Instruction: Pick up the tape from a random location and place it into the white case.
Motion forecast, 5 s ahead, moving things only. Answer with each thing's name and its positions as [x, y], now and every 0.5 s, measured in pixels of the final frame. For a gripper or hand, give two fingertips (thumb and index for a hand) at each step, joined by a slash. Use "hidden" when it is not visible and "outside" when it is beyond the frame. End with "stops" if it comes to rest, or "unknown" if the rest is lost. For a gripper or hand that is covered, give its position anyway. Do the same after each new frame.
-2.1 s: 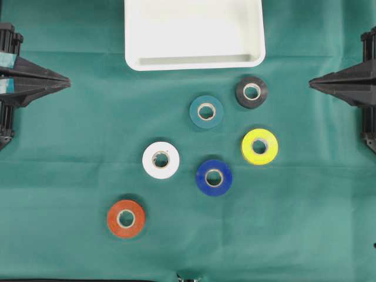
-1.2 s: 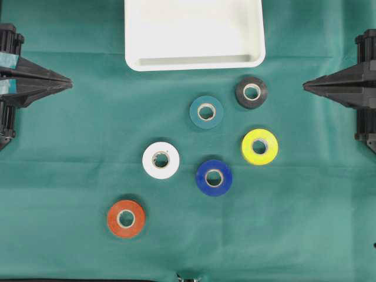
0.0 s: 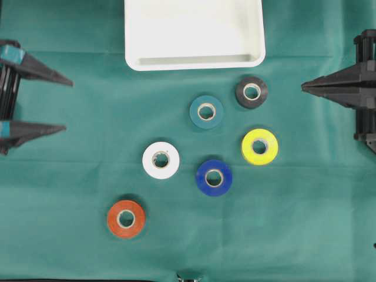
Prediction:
robot's left gripper: [77, 82]/[65, 136] [74, 107]/[55, 162] [105, 112]/[88, 167] [160, 122]/[145, 178] [163, 123]/[148, 180] [164, 119]/[151, 173] [159, 118]/[146, 173] [160, 118]/[147, 173] [161, 123]/[148, 175] [162, 132]/[151, 178] [172, 137]/[163, 178]
robot's right gripper: [309, 92]/[309, 89] [307, 92]/[307, 89] [305, 93]/[305, 90] [303, 94]/[302, 91] [302, 94]/[302, 91] [301, 95]/[301, 92] [300, 95]/[300, 91] [297, 95]/[297, 92] [297, 96]/[296, 93] [294, 97]/[294, 94] [291, 98]/[291, 95]

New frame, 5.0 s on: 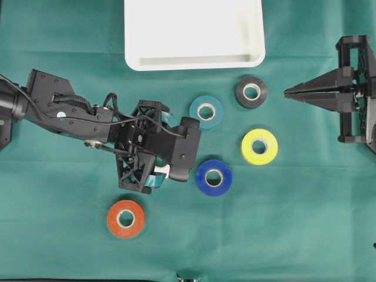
white tape roll: [161, 160] [161, 160] [161, 160] [159, 160] [156, 161] [154, 165] [147, 164] [141, 165] [139, 167] [139, 165] [137, 97]
robot's left gripper: [172, 137]/[163, 178] [168, 132]/[161, 171] [166, 132]/[160, 169] [162, 142]/[160, 158] [160, 145]/[158, 154] [162, 147]/[159, 158] [157, 140]/[153, 153] [151, 142]/[147, 157] [148, 141]/[143, 157] [149, 142]/[145, 157] [150, 59]/[150, 73]

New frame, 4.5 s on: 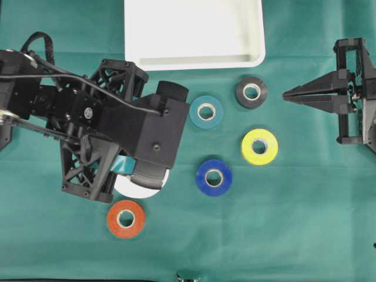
white tape roll: [139, 167] [137, 100] [134, 32] [154, 2] hidden hidden hidden hidden [180, 14] [182, 19] [183, 20]
human hand: outside outside outside outside outside outside outside outside [116, 278]/[103, 276] [115, 271]/[102, 274] [113, 264]/[101, 273]
robot's left gripper: [149, 142]/[145, 157] [151, 63]/[150, 77] outside outside outside outside outside outside outside/[185, 7] outside/[187, 7] outside/[189, 19]

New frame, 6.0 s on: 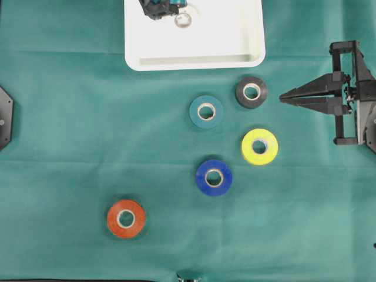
robot's left gripper: outside/[187, 4] outside/[174, 6] [165, 54]/[164, 99] [144, 61]/[141, 107] [80, 56]/[78, 105] [76, 59]/[74, 107] [76, 59]/[75, 107] [77, 59]/[75, 106] stops
robot's right gripper: [286, 103]/[286, 100] [286, 102]/[286, 99] [286, 101]/[285, 98] [285, 101]/[285, 98] [285, 100]/[285, 97] [285, 99]/[284, 96] [285, 104]/[284, 89] [283, 123]/[280, 72] [266, 123]/[264, 73] [212, 122]/[211, 71] [204, 122]/[203, 72]

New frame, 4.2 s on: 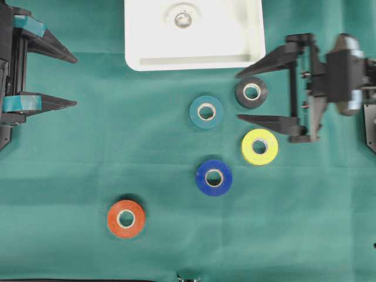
robot's left gripper: [77, 58]/[76, 106] [77, 58]/[76, 106] [77, 54]/[77, 101] [77, 51]/[77, 98] [78, 51]/[78, 98] [77, 48]/[79, 94] [78, 47]/[79, 94] [78, 47]/[80, 94] stops
robot's right gripper: [242, 123]/[240, 72] [203, 121]/[202, 70] [205, 121]/[205, 72] [209, 121]/[215, 75] [214, 123]/[221, 78] [216, 124]/[222, 78] [215, 132]/[221, 89] [210, 140]/[215, 102] [205, 142]/[210, 106] [202, 143]/[207, 108] [208, 129]/[210, 114]

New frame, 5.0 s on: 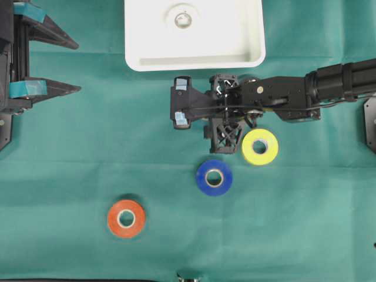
teal tape roll: [207, 108] [209, 103] [209, 101] [209, 99] [210, 92] [215, 79] [219, 69] [220, 69] [220, 69] [224, 32] hidden
robot's right gripper: [208, 131]/[210, 114] [209, 125]/[211, 113] [208, 125]/[210, 113] [203, 119]/[205, 106] [202, 113]/[204, 98] [208, 99]/[211, 83] [215, 91]/[217, 74] [215, 93]/[218, 76] [215, 92]/[218, 75] [218, 58]/[221, 42] [231, 5]/outside

